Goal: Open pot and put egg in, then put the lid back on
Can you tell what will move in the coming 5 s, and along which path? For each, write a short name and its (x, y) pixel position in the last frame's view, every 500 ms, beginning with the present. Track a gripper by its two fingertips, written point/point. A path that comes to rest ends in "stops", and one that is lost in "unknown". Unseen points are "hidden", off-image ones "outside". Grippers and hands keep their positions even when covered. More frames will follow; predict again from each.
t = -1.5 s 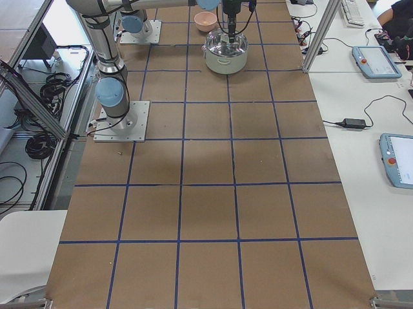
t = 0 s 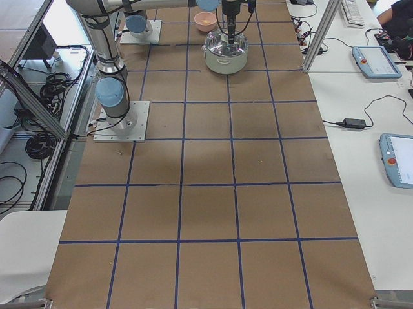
robot's left gripper: outside outside outside outside (207, 0)/(208, 8) (206, 4)/(206, 11) (206, 8)/(206, 15) (204, 12)/(204, 19) (204, 13)/(203, 20) stops
robot's right gripper: (232, 30)/(231, 43) (229, 30)/(230, 43) (236, 23)/(236, 36) (242, 19)/(243, 31) (245, 23)/(244, 35) (243, 28)/(242, 40) (234, 30)/(232, 41) (230, 30)/(228, 40) (228, 30)/(227, 39) stops

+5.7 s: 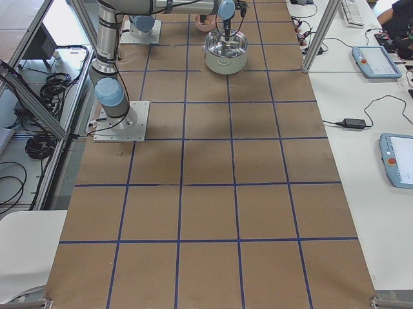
glass pot lid: (226, 41) (230, 33) (232, 42) (234, 54) (235, 65) (234, 67) (233, 68) stops
robot's left gripper: (205, 19)/(203, 26) (205, 20)/(203, 26) (205, 20)/(204, 27) (206, 20)/(205, 27) (206, 23)/(205, 26) (207, 23)/(206, 26) (211, 17)/(210, 21) (220, 9)/(219, 13) (226, 13)/(227, 17) (228, 25)/(229, 29) (226, 30)/(227, 34)
robot's right gripper: (227, 34)/(227, 40) (230, 26)/(230, 31) (236, 40)/(237, 47) (236, 53)/(238, 60) (235, 55)/(237, 62) (234, 56)/(236, 63) stops

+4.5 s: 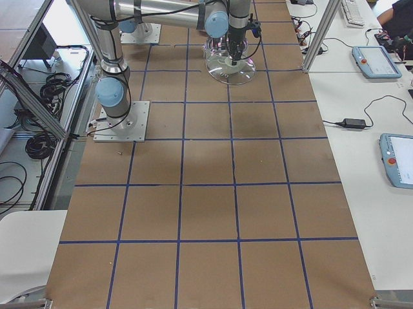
robot's left gripper: (228, 25)/(229, 29) (226, 30)/(227, 34) (226, 33)/(227, 38) (225, 36)/(226, 41) (229, 23)/(230, 33) (225, 5)/(226, 14) outside outside outside outside outside

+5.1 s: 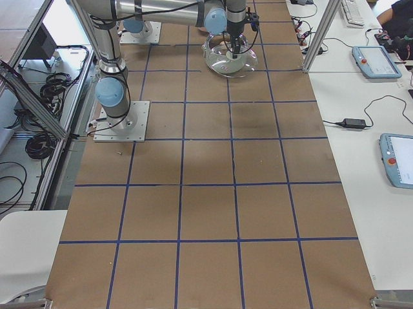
glass pot lid: (234, 61) (232, 47) (230, 37) (229, 38) (227, 38) (226, 39) stops
robot's right gripper: (233, 50)/(235, 57) (235, 37)/(236, 44) (230, 26)/(230, 32) (227, 27)/(228, 32) (228, 29)/(228, 34) (226, 30)/(227, 36) (225, 31)/(226, 37) (225, 31)/(226, 37) (225, 30)/(226, 38) (220, 33)/(221, 42) (221, 32)/(221, 41)

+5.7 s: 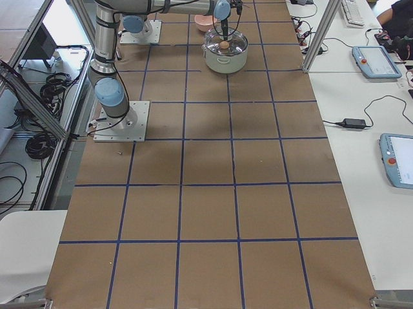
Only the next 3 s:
robot's right gripper: (224, 30)/(225, 39) (231, 25)/(231, 35) (242, 20)/(240, 32) (238, 30)/(236, 43) (234, 34)/(236, 46) stops

